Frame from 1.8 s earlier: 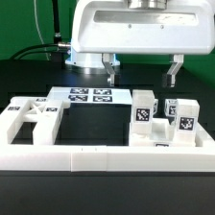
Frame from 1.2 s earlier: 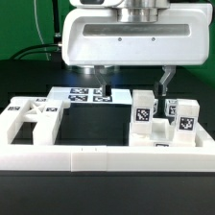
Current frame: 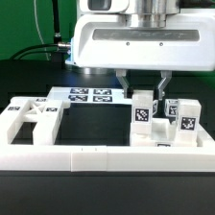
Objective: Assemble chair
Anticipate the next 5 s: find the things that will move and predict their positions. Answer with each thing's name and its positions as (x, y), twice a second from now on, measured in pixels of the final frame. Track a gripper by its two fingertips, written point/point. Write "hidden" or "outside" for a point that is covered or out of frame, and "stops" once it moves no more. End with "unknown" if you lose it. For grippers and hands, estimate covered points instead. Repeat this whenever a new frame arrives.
white chair leg: (142, 113) (147, 113) stops
gripper: (135, 97)/(154, 98) (142, 97)/(157, 100) (145, 97)/(154, 101) (147, 97)/(151, 102) (150, 96)/(147, 102) (150, 91)/(154, 103) (146, 91)/(169, 102) (135, 95)/(174, 101) (129, 97)/(173, 99) (129, 101)/(168, 96) (127, 102)/(159, 95)

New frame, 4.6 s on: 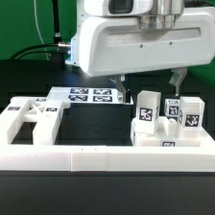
gripper: (129, 101)/(167, 96) (130, 102)/(160, 94) (141, 105)/(159, 94) (143, 110)/(162, 99) (144, 107)/(153, 102) (141, 106)/(154, 103) (141, 106)/(159, 105) (140, 105)/(159, 106) (139, 105)/(155, 108) (140, 105)/(150, 109) (143, 106)/(145, 110)

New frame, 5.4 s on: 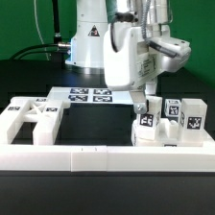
gripper: (149, 106)/(143, 111) (149, 105)/(141, 113) (146, 104)/(152, 112) (138, 104)/(164, 110) (136, 104)/(175, 107) (132, 106)/(176, 105) (128, 107)/(171, 103) (138, 107)/(174, 101) (140, 108)/(166, 101) (142, 111)/(161, 105) (144, 111)/(155, 108)

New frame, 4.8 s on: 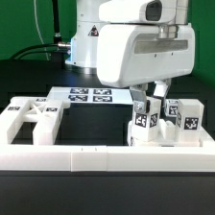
white chair leg: (146, 119) (147, 119) (150, 119) (149, 119) (149, 119) stops
white chair seat with attached leg: (167, 133) (167, 133) (170, 132) (170, 132) stops
gripper: (144, 111)/(155, 107) (143, 111)/(156, 108) (144, 110)/(162, 110) (141, 109)/(160, 111) (141, 109)/(156, 112) (144, 108)/(150, 112) (148, 108)/(148, 112) (154, 109)/(146, 112) (155, 107)/(144, 112) (151, 103)/(155, 109) (140, 104)/(164, 109)

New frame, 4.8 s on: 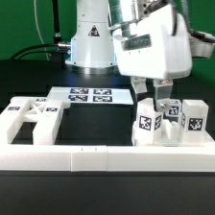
gripper: (146, 104)/(160, 109) (136, 102)/(171, 105) (131, 102)/(173, 103) (131, 103)/(177, 99) (131, 103)/(174, 99) (140, 105)/(177, 100) (135, 105)/(171, 99) (132, 107)/(166, 100) (133, 110)/(160, 102) (139, 113)/(155, 108) (140, 112)/(153, 109)

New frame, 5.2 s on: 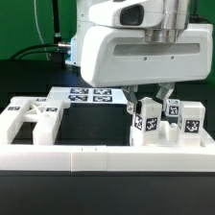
white chair leg: (147, 122) (148, 123) (142, 120) (138, 119) stops
white chair seat with attached leg: (169, 135) (171, 135) (165, 134) (161, 134) stops
gripper: (138, 112)/(154, 110) (139, 111)/(158, 112) (134, 107)/(153, 110) (126, 98)/(154, 103) (118, 75)/(158, 79) (123, 79)/(163, 84) (110, 85)/(147, 88) (105, 99)/(142, 102) (108, 106)/(147, 109) (107, 117)/(147, 121) (105, 126)/(144, 130)

